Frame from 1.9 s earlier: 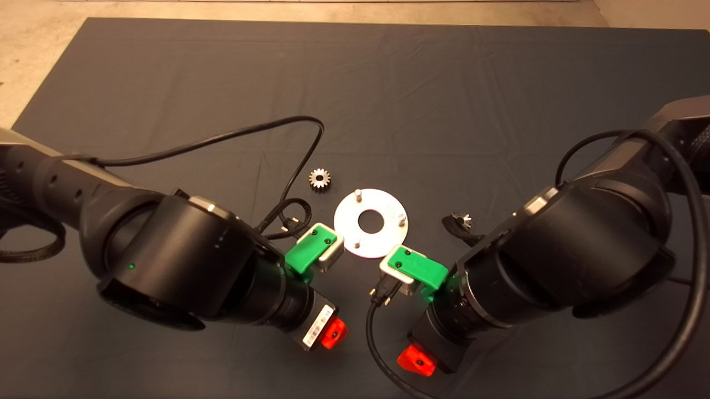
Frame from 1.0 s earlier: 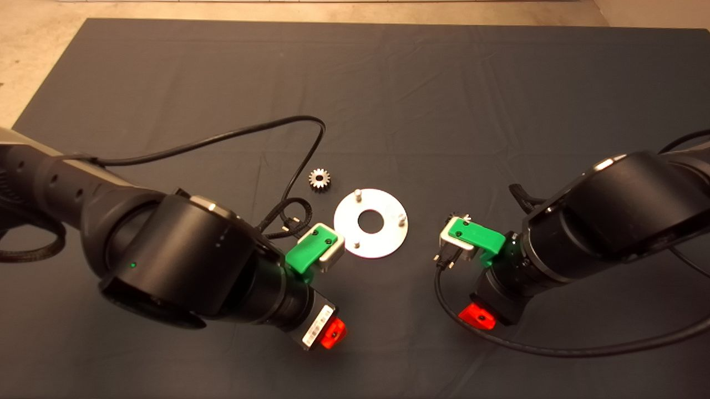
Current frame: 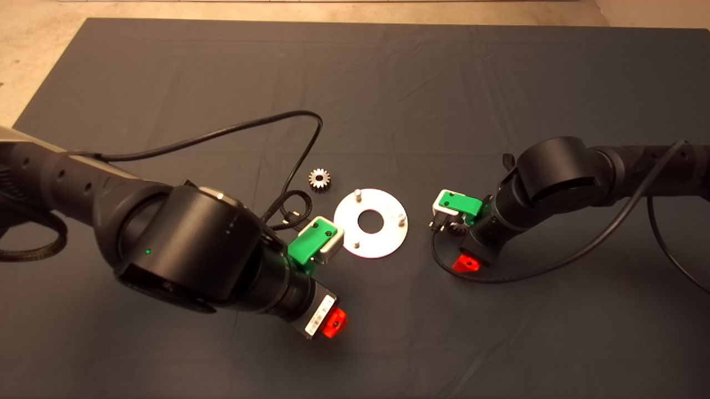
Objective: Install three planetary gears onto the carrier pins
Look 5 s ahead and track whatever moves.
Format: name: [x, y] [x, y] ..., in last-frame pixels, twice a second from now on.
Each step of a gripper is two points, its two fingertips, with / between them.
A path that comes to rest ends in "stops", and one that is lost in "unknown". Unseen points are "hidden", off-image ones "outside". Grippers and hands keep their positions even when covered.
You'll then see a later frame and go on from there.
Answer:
robot's right gripper: [457, 266]/[476, 228] [447, 252]/[465, 213] [444, 243]/[462, 204] [453, 238]/[470, 199] [461, 235]/[477, 198] [461, 243]/[475, 210] [461, 246]/[474, 215] [457, 246]/[470, 215] [454, 240]/[467, 211] [454, 235]/[467, 208] [452, 232]/[463, 208]

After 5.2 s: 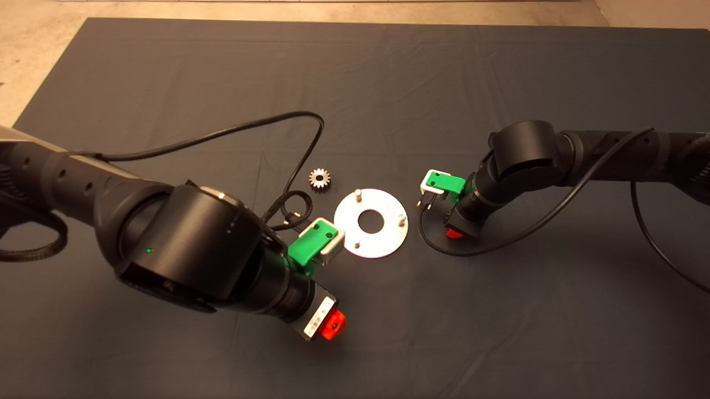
small silver gear: [459, 223] hidden hidden hidden hidden hidden [429, 206] [419, 210] [406, 212] [398, 212] [398, 213]
robot's left gripper: [288, 287]/[338, 322] [287, 287]/[338, 322] [287, 287]/[338, 323] [287, 288]/[338, 324] [287, 288]/[338, 324] [287, 289]/[338, 324] [279, 288]/[330, 321] [271, 288]/[322, 319] stops
robot's right gripper: [450, 231]/[462, 208] [449, 226]/[459, 208] [450, 219]/[458, 204] [450, 219]/[458, 205] [450, 218]/[459, 205] [445, 201]/[454, 187] [436, 208]/[446, 194] [413, 217]/[422, 203] [406, 218]/[415, 204] [395, 217]/[404, 203] [397, 217]/[406, 203]

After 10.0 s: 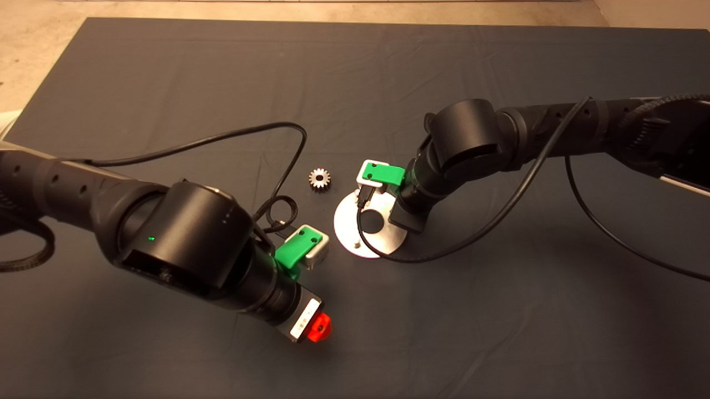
robot's right gripper: [395, 219]/[401, 203] [396, 219]/[402, 203] [396, 219]/[402, 203] [397, 220]/[402, 204] [398, 222]/[403, 207] [398, 224]/[404, 208] [399, 231]/[404, 215] [399, 233]/[403, 216] [399, 235]/[403, 218] [398, 244]/[404, 221] [397, 248]/[405, 217]

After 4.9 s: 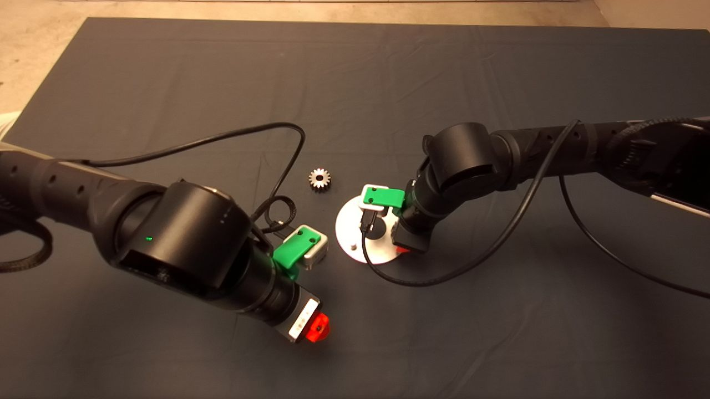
robot's left gripper: [271, 297]/[322, 330] [271, 297]/[322, 330] [271, 297]/[322, 330] [271, 297]/[322, 330] [280, 273]/[325, 307] [293, 253]/[334, 290] [296, 238]/[337, 277] [292, 233]/[332, 274] [296, 228]/[333, 267] [296, 225]/[331, 262] [298, 234]/[332, 271]
robot's right gripper: [397, 247]/[405, 218] [397, 240]/[407, 207] [404, 251]/[413, 215] [433, 236]/[446, 197] [479, 263]/[493, 218] [490, 258]/[508, 216] [490, 286]/[508, 245] [493, 315]/[510, 271] stops

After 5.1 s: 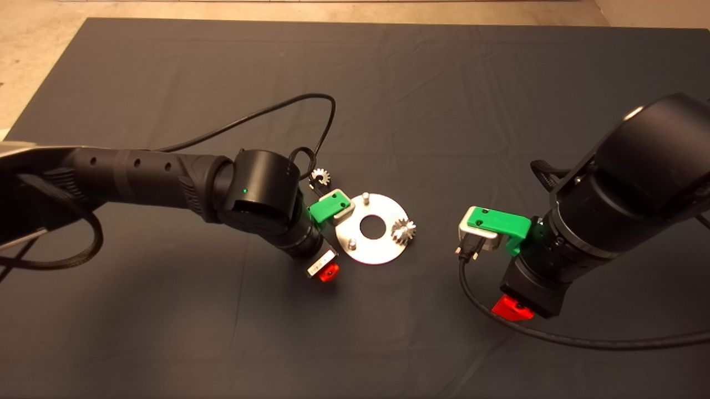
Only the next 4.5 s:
robot's left gripper: [298, 234]/[332, 271] [299, 233]/[333, 270] [303, 232]/[336, 269] [303, 235]/[336, 272] [303, 235]/[335, 271] [305, 237]/[332, 268] [306, 239]/[330, 266] [308, 242]/[328, 263] [310, 243]/[326, 261] [311, 244]/[324, 259]

